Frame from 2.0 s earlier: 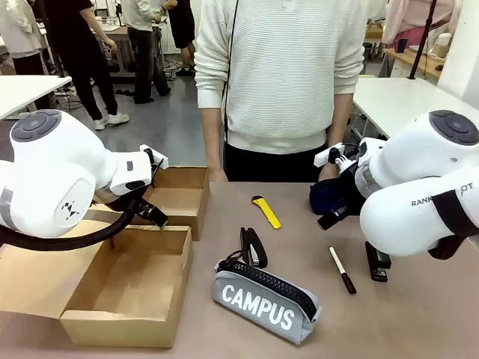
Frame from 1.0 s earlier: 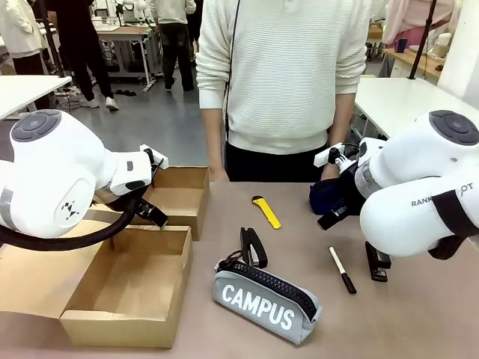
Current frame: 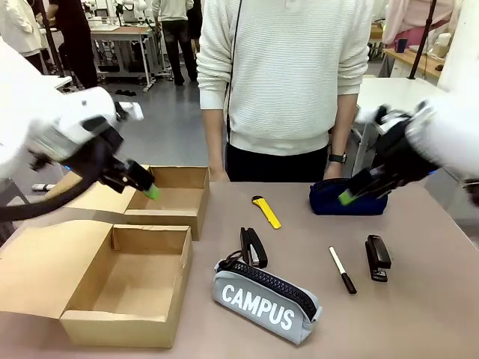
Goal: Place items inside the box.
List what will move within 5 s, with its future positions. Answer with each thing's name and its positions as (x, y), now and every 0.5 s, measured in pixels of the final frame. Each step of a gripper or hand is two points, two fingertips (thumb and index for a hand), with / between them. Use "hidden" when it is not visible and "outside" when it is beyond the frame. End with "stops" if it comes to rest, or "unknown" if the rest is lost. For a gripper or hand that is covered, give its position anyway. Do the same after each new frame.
black stapler: (378, 259) (378, 259) (378, 259) (378, 259) (378, 259) (378, 259) (367, 244) (306, 178) (234, 150) (194, 178) (161, 200)
hand on the left: (229, 189)/(224, 199) (229, 189)/(224, 199) (229, 189)/(224, 199) (229, 189)/(224, 199) (228, 189)/(222, 198) (226, 188)/(221, 198) (230, 182)/(226, 192) (253, 157)/(250, 169) (248, 140)/(238, 155) (236, 141)/(229, 153) (221, 151)/(217, 160)
hand on the right: (322, 188)/(326, 199) (322, 188)/(326, 199) (322, 188)/(326, 199) (322, 188)/(326, 199) (336, 209)/(345, 223) (353, 235)/(368, 252) (356, 242)/(375, 260) (298, 173)/(311, 187) (259, 127)/(257, 150) (286, 157)/(288, 172) (307, 181)/(313, 190)
robot's left gripper: (155, 191)/(125, 183) (41, 129)/(34, 152) outside outside stops
robot's right gripper: (369, 196)/(339, 202) outside outside outside outside/(477, 165) (466, 201)/(432, 173) outside outside outside (474, 195)/(450, 183) (438, 205)/(428, 209)

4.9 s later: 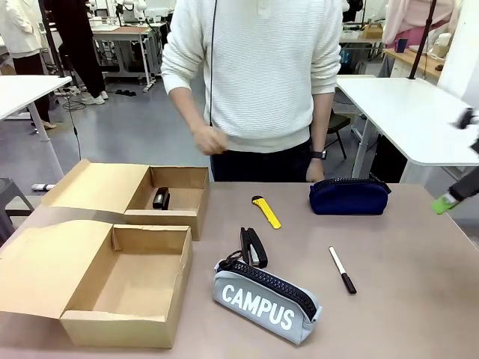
navy blue pencil case: (350, 197) (350, 197) (350, 197) (350, 197) (334, 185) (308, 172) (254, 163) (180, 168) (184, 181) (188, 194) (189, 196)
hand on the left: (226, 142)/(222, 151) (199, 188)/(194, 198) (199, 188)/(194, 198) (205, 187)/(199, 197) (235, 176)/(232, 185) (268, 157)/(265, 167) (259, 144)/(249, 153) (179, 153)/(160, 158) (185, 170)/(166, 176) (191, 187)/(171, 195) (195, 193)/(173, 199)
hand on the right: (308, 180)/(314, 190) (304, 183)/(310, 192) (303, 180)/(309, 189) (305, 176)/(321, 177) (317, 173)/(335, 181) (314, 166)/(333, 178) (300, 163)/(317, 174) (307, 179)/(314, 182) (310, 181)/(316, 187) (313, 184)/(318, 193) (314, 185)/(319, 194)
robot's right gripper: (450, 206)/(435, 205) (419, 188)/(414, 201) (407, 156)/(408, 178) (363, 149)/(371, 173) (465, 147)/(468, 167) outside outside (467, 216)/(451, 215) (402, 223)/(378, 233) (392, 219)/(368, 233) (331, 236)/(306, 260)

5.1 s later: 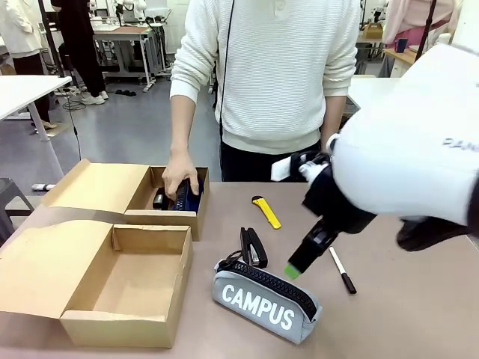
gray CAMPUS pencil case: (266, 301) (266, 301) (266, 301) (266, 300) (269, 298) (276, 295) (291, 284) (313, 268) (335, 252) (302, 253) (270, 255)
yellow utility knife: (266, 212) (266, 212) (266, 212) (266, 212) (266, 212) (266, 212) (266, 212) (266, 212) (266, 212) (221, 205) (175, 198)
hand on the left: (196, 194)/(174, 200) (185, 136)/(180, 147) (217, 172)/(210, 178) (204, 188)/(198, 197) (205, 189)/(199, 199) (209, 186)/(203, 197) (225, 190)/(219, 201) (249, 198)/(243, 209) (272, 206)/(268, 217) (228, 198)/(223, 207) (183, 189)/(178, 198)
hand on the right: (314, 185)/(319, 194) outside (304, 184)/(309, 193) (305, 183)/(310, 192) (308, 185)/(313, 194) (308, 185)/(313, 194) (312, 185)/(317, 195) (319, 186)/(324, 196) (326, 187)/(331, 197) outside outside
robot's right gripper: (317, 244)/(292, 268) (285, 273)/(263, 301) (277, 277)/(256, 306) (267, 293)/(262, 300) (269, 291)/(262, 301) (269, 294)/(267, 297) (305, 284)/(303, 286) (342, 273)/(339, 275) (327, 252)/(323, 252) (308, 251)/(303, 249) (303, 249)/(298, 247)

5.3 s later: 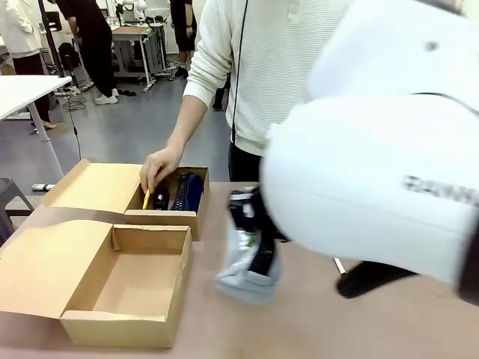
gray CAMPUS pencil case: (251, 256) (185, 262) (148, 269) (144, 271) (144, 274) (153, 275) (158, 274) stops
yellow utility knife: (148, 194) hidden hidden hidden hidden hidden hidden hidden (150, 204) stops
white pen with black cap: (343, 271) (343, 271) (343, 271) (343, 271) (343, 271) (343, 271) (343, 271) (343, 271) (343, 271) (342, 266) (340, 254)
hand on the left: (156, 184)/(151, 192) outside outside outside outside outside outside outside outside (219, 183)/(213, 193) (222, 181)/(216, 191)
hand on the right: outside outside outside outside outside outside outside outside (304, 196)/(313, 206) (321, 228)/(330, 248) (332, 239)/(336, 257)
robot's right gripper: (263, 244)/(258, 242) (171, 240)/(166, 239) (155, 257)/(151, 256) (146, 260)/(142, 259) (151, 274)/(147, 273) (162, 279)/(154, 278) (169, 276)/(144, 274) (183, 260)/(141, 256) (233, 236)/(181, 219) (380, 223)/(353, 175) outside

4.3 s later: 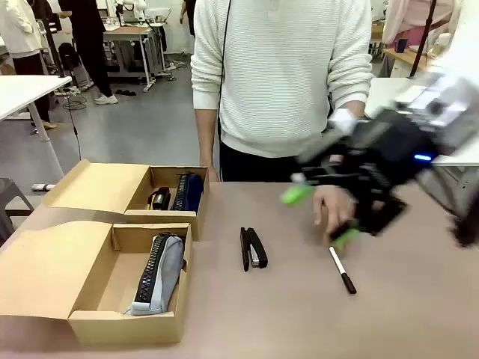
white pen with black cap: (343, 271) (341, 259) (312, 239) (243, 210) (173, 180) (165, 193) (170, 201) stops
hand on the left: (218, 184)/(212, 194) (221, 182)/(215, 192) (213, 179)/(208, 188) (191, 176)/(185, 184) (169, 173)/(162, 180) (173, 180)/(170, 192) (173, 176)/(165, 191) (194, 151)/(188, 166) (210, 165)/(204, 177) (207, 186)/(199, 196) (202, 188)/(195, 197)
hand on the right: (317, 224)/(327, 245) (327, 234)/(334, 253) (328, 230)/(332, 246) (314, 205)/(318, 215) (300, 179)/(304, 184) (310, 183)/(315, 191) (310, 185)/(315, 193) (305, 185)/(310, 193) (300, 185)/(305, 193) outside outside
robot's right gripper: (327, 240)/(286, 203) (467, 173)/(477, 107) outside outside outside outside (426, 205)/(419, 155) (337, 255)/(301, 241) (341, 259)/(298, 248) (300, 251)/(257, 251) (270, 253)/(232, 252)

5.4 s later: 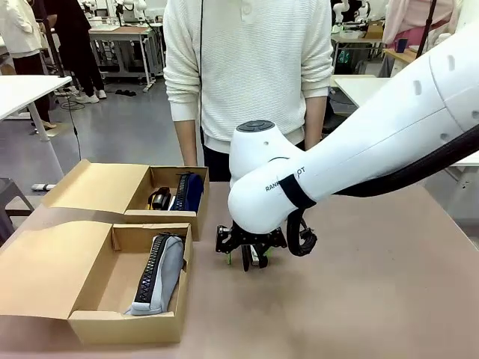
black and silver stapler: (253, 249) (253, 249) (253, 249) (252, 249) (252, 249) (283, 258) (284, 265) (282, 263) (273, 254) (237, 247) (202, 241)
cardboard box with hinged lid: (133, 197) (133, 197) (133, 197) (133, 197) (133, 197) (165, 187) (166, 195) (166, 200) stops
hand on the left: (198, 189)/(192, 199) (205, 184)/(199, 194) (212, 178)/(206, 188) (157, 158)/(158, 168) (127, 144)/(128, 156) (148, 102)/(147, 132) (199, 147)/(182, 152) (195, 167)/(189, 169) (198, 172)/(190, 173) (199, 179)/(192, 184) (200, 186)/(194, 195)
hand on the right: outside outside outside (91, 196)/(96, 209) (94, 179)/(84, 205) (147, 154)/(119, 179) (180, 177)/(189, 195) (191, 192)/(195, 210) (195, 201)/(205, 214) outside outside
robot's right gripper: (265, 259)/(229, 260) (272, 253)/(237, 254) (266, 262)/(247, 263) (255, 262)/(250, 262) (260, 260)/(245, 262) (291, 269)/(272, 269) (290, 277)/(267, 272) (288, 275)/(266, 270) (278, 265)/(256, 260) (277, 263)/(256, 257) (221, 255)/(200, 246)

